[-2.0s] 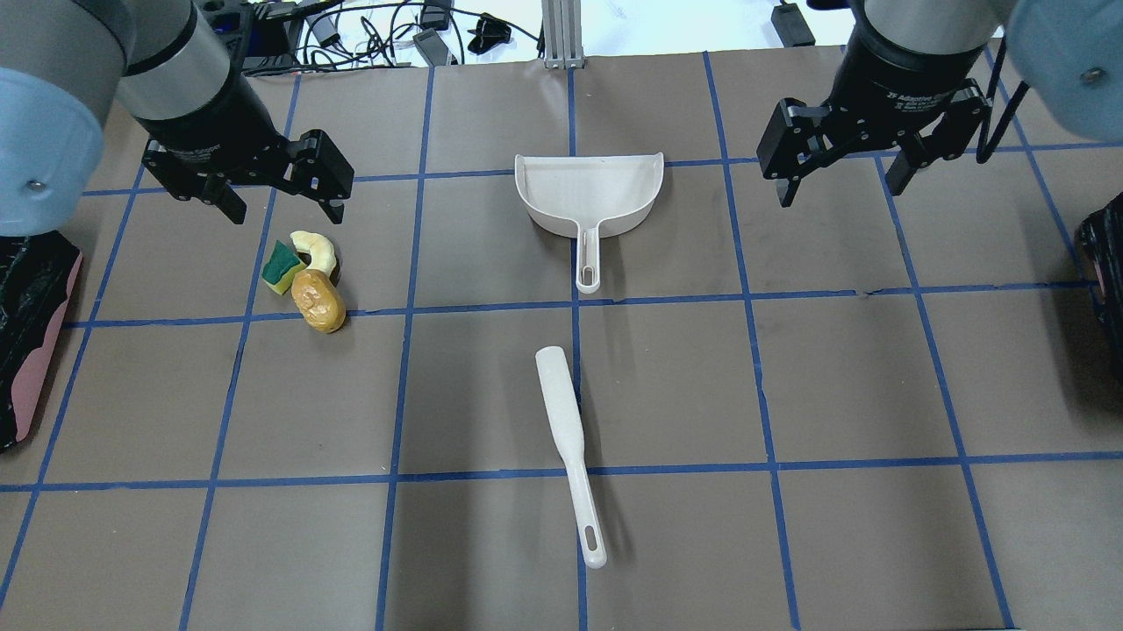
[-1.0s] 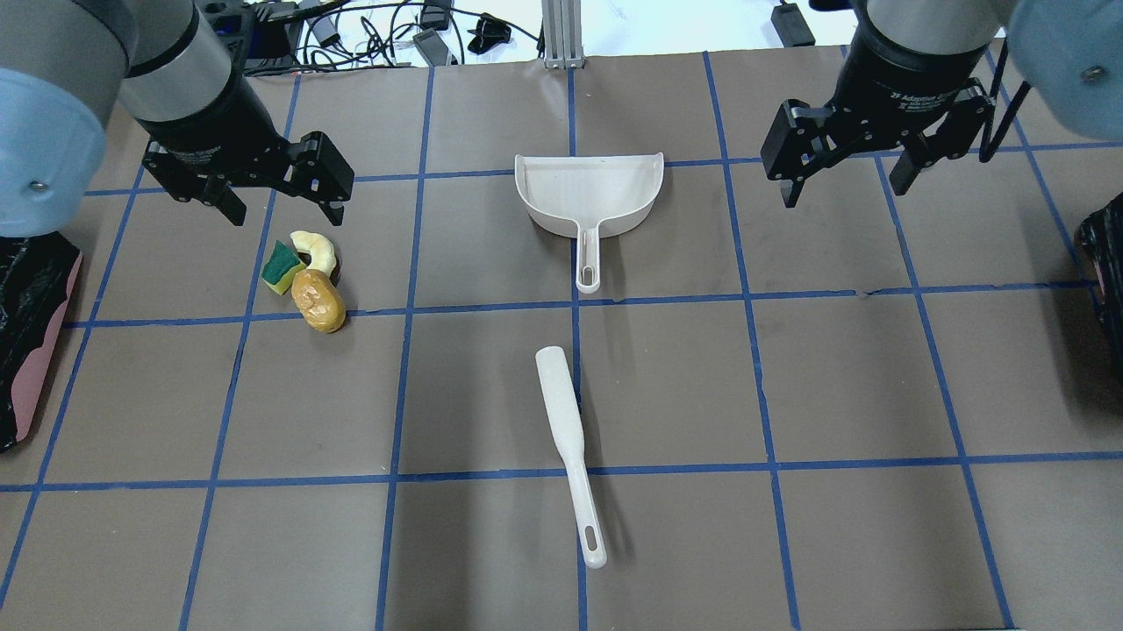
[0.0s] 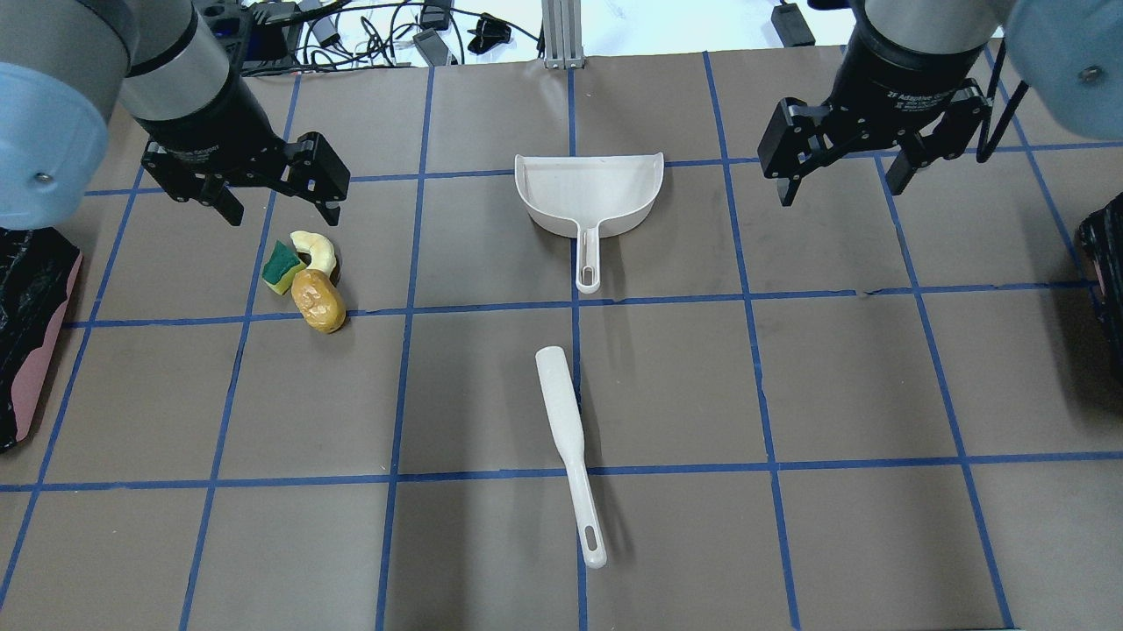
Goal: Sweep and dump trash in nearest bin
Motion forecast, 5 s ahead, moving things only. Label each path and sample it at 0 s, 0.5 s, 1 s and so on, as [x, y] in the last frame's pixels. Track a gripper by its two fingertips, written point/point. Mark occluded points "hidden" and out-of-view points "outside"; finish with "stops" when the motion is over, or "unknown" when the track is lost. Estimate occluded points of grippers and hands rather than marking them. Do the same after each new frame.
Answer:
robot's left gripper: [250, 222]/[337, 220] [249, 215]/[336, 214] [247, 149]/[333, 149] [294, 91]/[374, 89] [379, 101]/[453, 95] [453, 132]/[523, 121] [522, 182]/[589, 175] [553, 227]/[617, 223] [566, 260]/[629, 257] [574, 272]/[619, 271] [586, 274]/[608, 273]
robot's right gripper: [787, 197]/[888, 188] [786, 197]/[887, 188] [786, 206]/[885, 197] [775, 234]/[872, 226] [731, 296]/[830, 287] [652, 404]/[743, 390] [598, 470]/[681, 459] [571, 507]/[645, 496] [539, 502]/[604, 486] [556, 509]/[613, 494] [571, 511]/[608, 502]

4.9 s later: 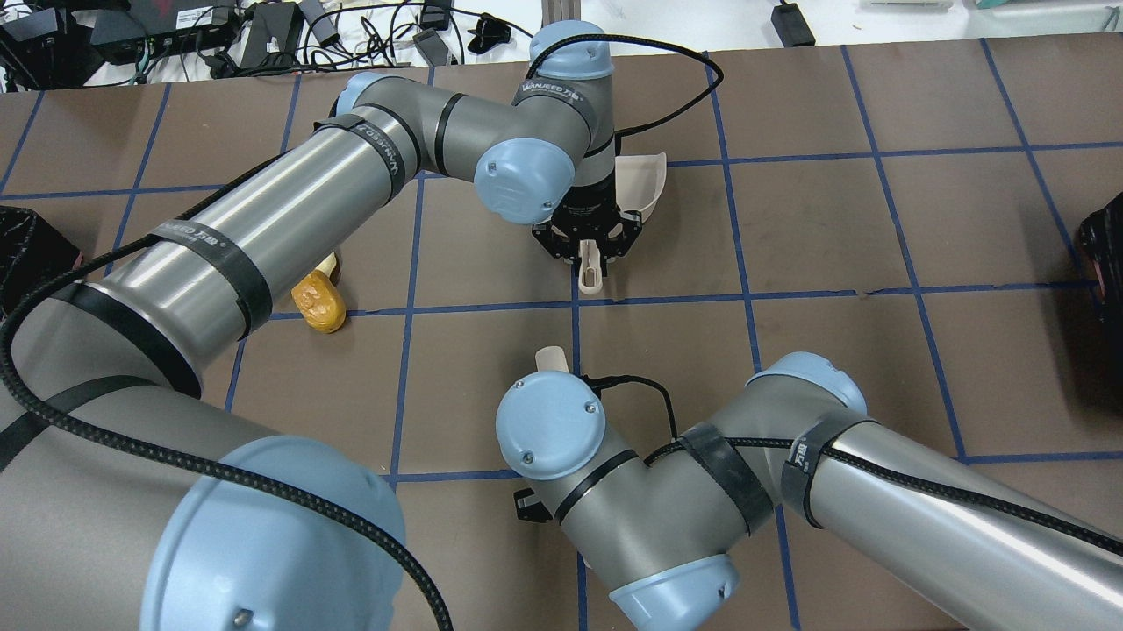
white dustpan: [591, 202] [587, 147] [462, 141] [320, 143] [207, 167] [160, 225] [160, 254] [174, 273] [186, 275] [192, 270] [195, 268]
white hand brush: [568, 449] [568, 449] hidden hidden hidden [547, 263] [511, 218] [473, 212] [429, 233] [398, 248] [381, 263]
robot's left gripper: [586, 274]/[608, 273] [572, 234]/[595, 234] [432, 161]/[454, 163] [238, 159]/[255, 167] [71, 212]/[76, 228] [36, 233]/[33, 252] [46, 248]/[39, 267] [67, 258]/[58, 276] [81, 259]/[72, 277] [88, 253]/[80, 270] [90, 256]/[83, 273]
robot's right gripper: [570, 511]/[610, 501] [578, 510]/[599, 505] [577, 499]/[597, 495] [563, 458]/[584, 453] [565, 396]/[586, 391] [546, 335]/[567, 331] [506, 287]/[526, 285] [465, 285]/[485, 284] [417, 302]/[436, 302] [370, 312]/[388, 313] [354, 329]/[371, 330]

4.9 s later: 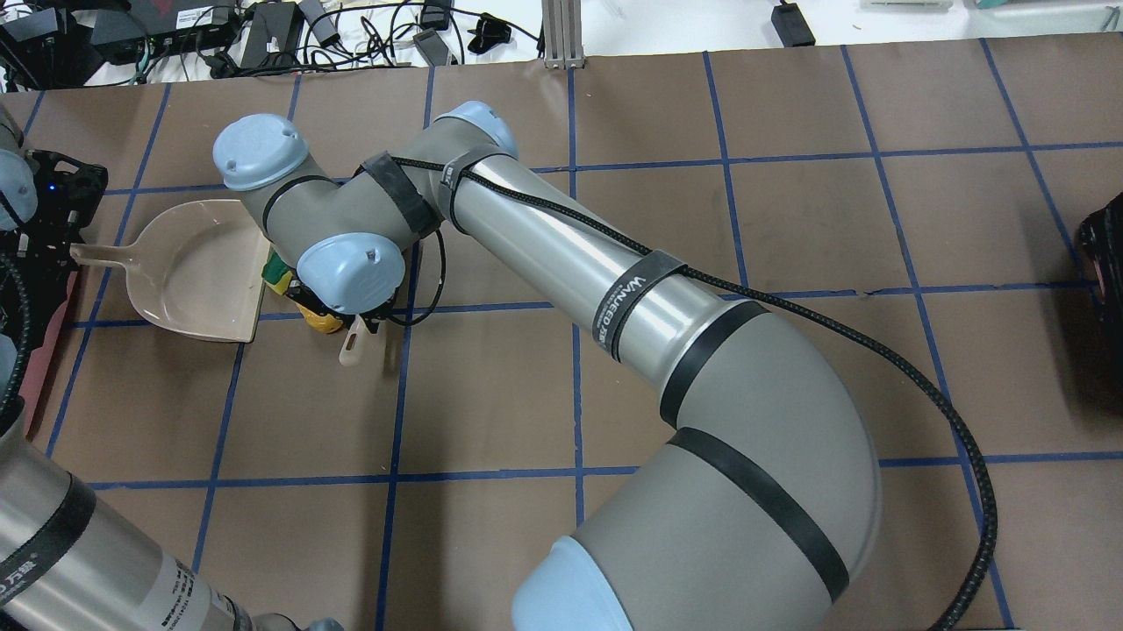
white hand brush: [384, 261] [363, 272] [342, 282] [320, 282] [291, 277] [265, 276] [238, 278] [217, 262] [261, 279] [301, 321] [318, 349]
green and yellow sponge: [283, 268] hidden hidden hidden hidden hidden hidden [216, 294] hidden hidden [197, 294]
orange-brown bread roll: [318, 300] hidden hidden [295, 319] [289, 318] [281, 317] [278, 317] [277, 317] [277, 317] hidden hidden
robot's right gripper: [357, 325]/[375, 326] [331, 337]/[349, 339] [309, 340]/[327, 343] [288, 340]/[306, 344] [253, 332]/[271, 336] [223, 329]/[242, 334] [196, 330]/[216, 335] [165, 311]/[187, 317] [207, 331]/[229, 337] [261, 374]/[280, 381] [273, 385]/[289, 395]

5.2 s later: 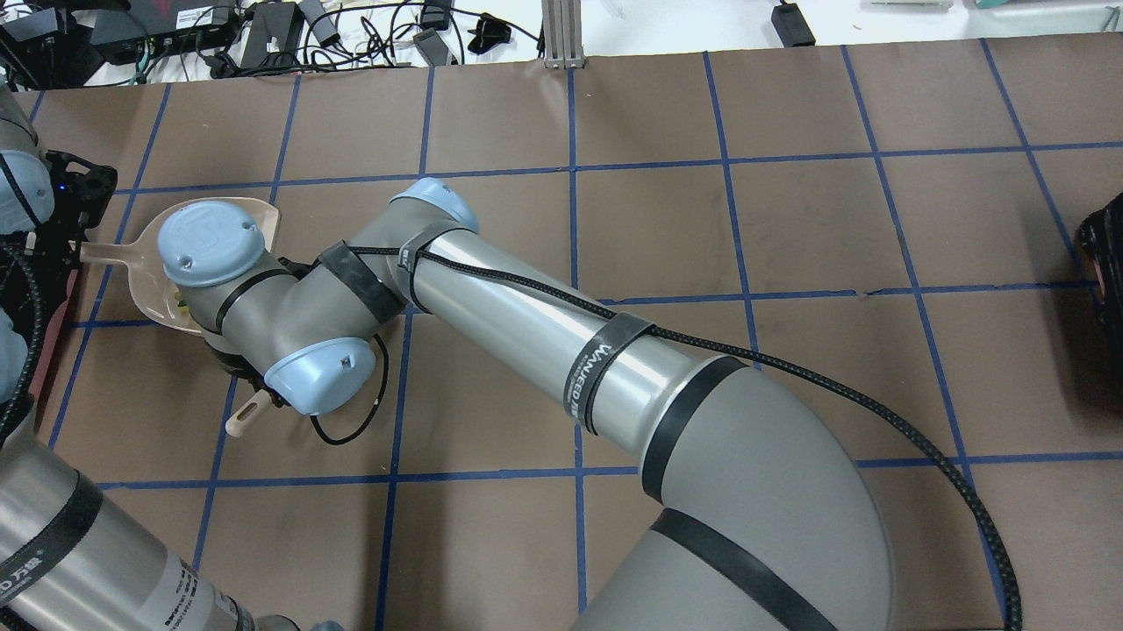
white dustpan: [198, 268] [198, 268] [198, 268] [198, 268] [198, 268] [198, 268] [198, 268] [198, 268] hidden [205, 249] [196, 237]
white hand brush: [318, 352] [274, 343] [250, 335] [232, 326] [208, 325] [198, 337] [197, 339] [195, 325] [202, 289] [261, 235] [384, 201]
green and yellow sponge: [197, 294] hidden hidden hidden hidden [200, 272] [199, 270] [198, 268] hidden [212, 258] [205, 245]
pale yellow curved food piece: hidden hidden hidden hidden [202, 254] [195, 252] [191, 250] [191, 249] hidden [190, 244] [182, 231]
orange-brown bread roll: hidden hidden hidden [260, 261] [251, 257] [241, 246] [240, 237] [242, 233] hidden hidden [235, 200]
robot's right gripper: [268, 388]/[283, 398] [223, 375]/[238, 386] [203, 371]/[218, 382] [180, 355]/[195, 367] [159, 355]/[175, 367] [159, 381]/[177, 390] [184, 395]/[203, 399] [162, 380]/[183, 384] [153, 356]/[175, 361] [217, 299]/[239, 305] [351, 270]/[371, 274]

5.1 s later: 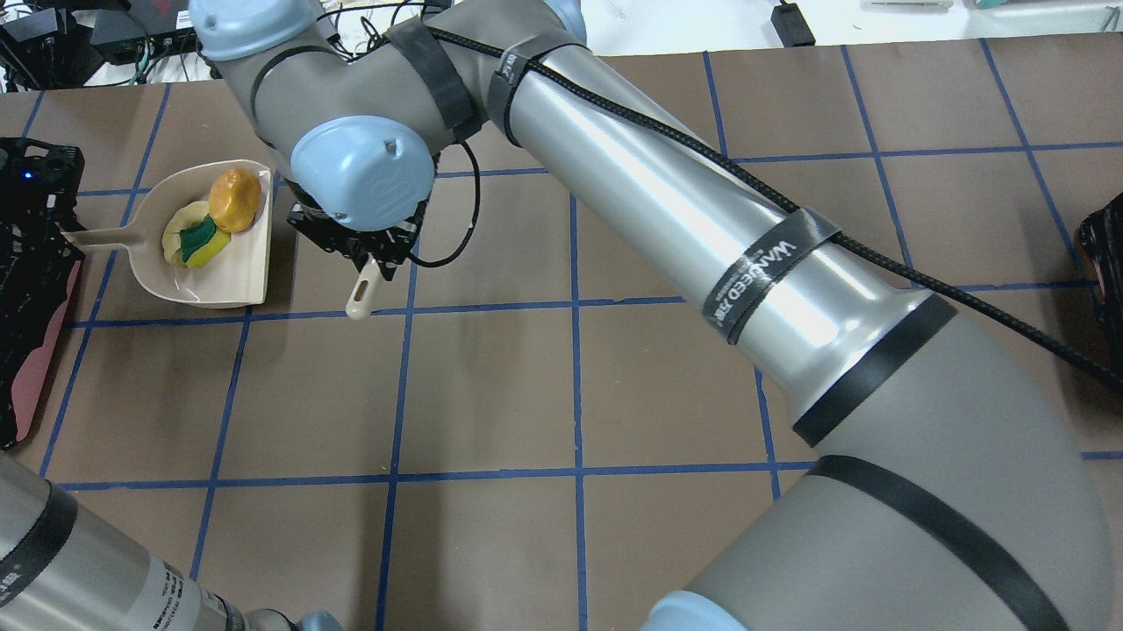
white dustpan: [195, 235] [129, 213] [25, 207] hidden hidden hidden hidden hidden hidden hidden [3, 161]
white hand brush: [398, 198] [505, 236] [579, 320] [573, 387] [581, 426] [584, 447] [573, 455] stops
green and yellow sponge: [203, 244] [138, 224] [28, 219] hidden hidden hidden hidden hidden hidden hidden hidden
pale yellow curved food piece: [181, 230] [114, 210] [5, 198] hidden hidden hidden hidden hidden hidden hidden hidden
orange-brown bread roll: [235, 200] [166, 175] [51, 163] hidden hidden hidden hidden hidden hidden hidden hidden
robot's left gripper: [97, 244]/[92, 262] [22, 233]/[18, 253] outside outside outside outside outside outside outside outside outside
robot's right gripper: [365, 270]/[385, 274] [487, 314]/[508, 315] [566, 393]/[589, 394] [565, 451]/[587, 451] [576, 492]/[597, 491] [582, 507]/[603, 505] [569, 520]/[590, 517] [571, 522]/[591, 519] [571, 519]/[593, 516] [557, 511]/[613, 504] [508, 465]/[583, 456]

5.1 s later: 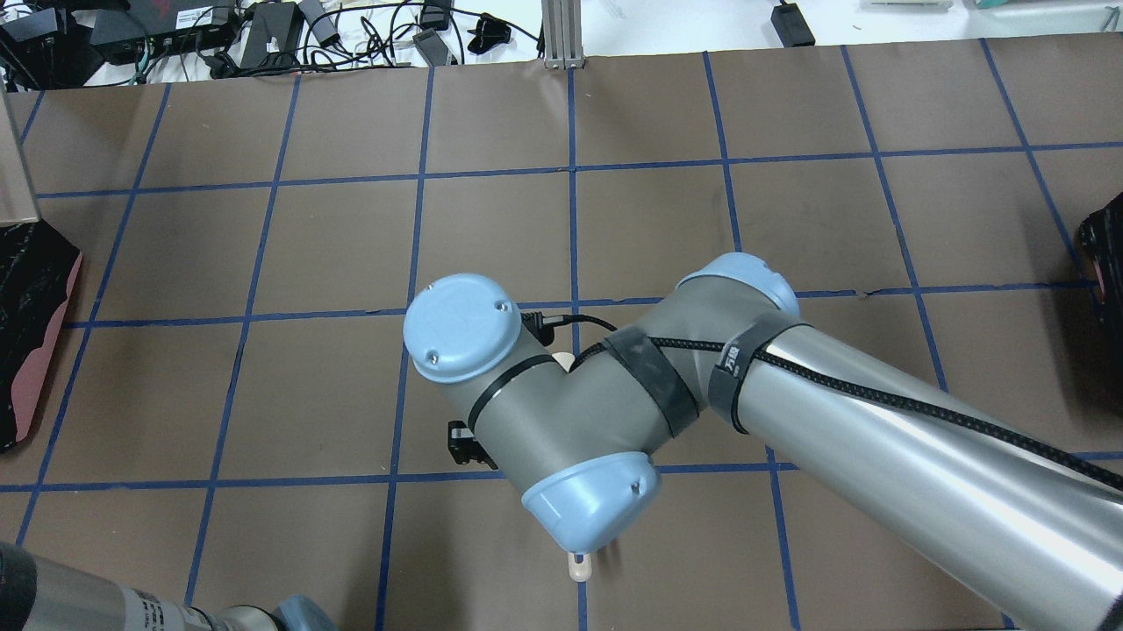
white dustpan: [3, 161] [44, 96] [146, 67] [300, 85] [408, 119] [481, 157] [554, 195] [572, 213] [578, 225] stops
robot's left gripper: outside outside [2, 136]/[19, 154] [197, 163]/[218, 175] [360, 212]/[383, 219] [463, 250]/[486, 255] [514, 280]/[537, 283] [539, 304]/[562, 306] [546, 313]/[569, 315] [558, 313]/[580, 315] [553, 312]/[589, 314]
robot's right gripper: [501, 459]/[577, 450] [504, 366]/[589, 357] [643, 262]/[734, 250] [771, 182]/[867, 177] [757, 178]/[851, 173] [732, 198]/[821, 196] [732, 203]/[821, 200] [732, 203]/[821, 200] [732, 201]/[821, 199] [740, 201]/[830, 197] [742, 201]/[832, 196]

